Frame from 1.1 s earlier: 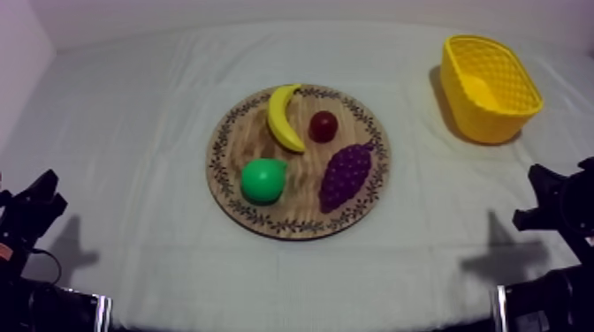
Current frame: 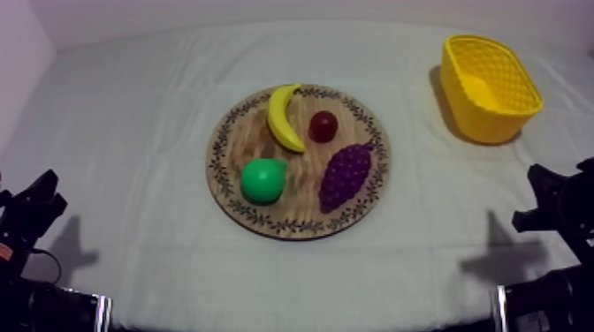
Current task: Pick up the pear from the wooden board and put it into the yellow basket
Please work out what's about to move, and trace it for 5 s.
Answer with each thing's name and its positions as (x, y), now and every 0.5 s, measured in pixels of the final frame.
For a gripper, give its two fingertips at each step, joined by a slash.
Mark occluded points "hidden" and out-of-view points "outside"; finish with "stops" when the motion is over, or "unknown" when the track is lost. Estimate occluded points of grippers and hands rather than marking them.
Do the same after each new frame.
green toy pear: (264, 181) (264, 181) (264, 181) (264, 181) (264, 181) (264, 181) (264, 181) (264, 181) (264, 181) (274, 164) (291, 137)
robot's right gripper: (533, 162)/(534, 162) (539, 133)/(539, 133) (529, 46)/(529, 46) (416, 36)/(417, 36) (333, 70)/(335, 70) (306, 95)/(329, 93) (262, 117)/(322, 111) (241, 142)/(300, 135) (238, 171)/(295, 160) (241, 184)/(287, 172) (265, 143)/(309, 134)

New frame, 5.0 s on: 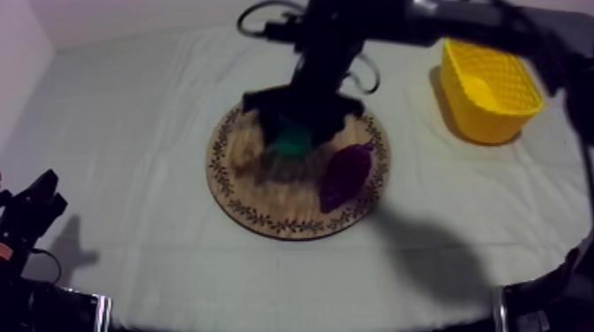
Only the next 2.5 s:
green toy pear: (291, 137) (430, 36) (500, 69) (498, 79) (497, 90) (495, 101)
robot's right gripper: (265, 143)/(309, 134) (393, 38)/(435, 44) (464, 61)/(500, 75) (471, 73)/(521, 90) (530, 104)/(545, 108) (532, 173)/(533, 173)

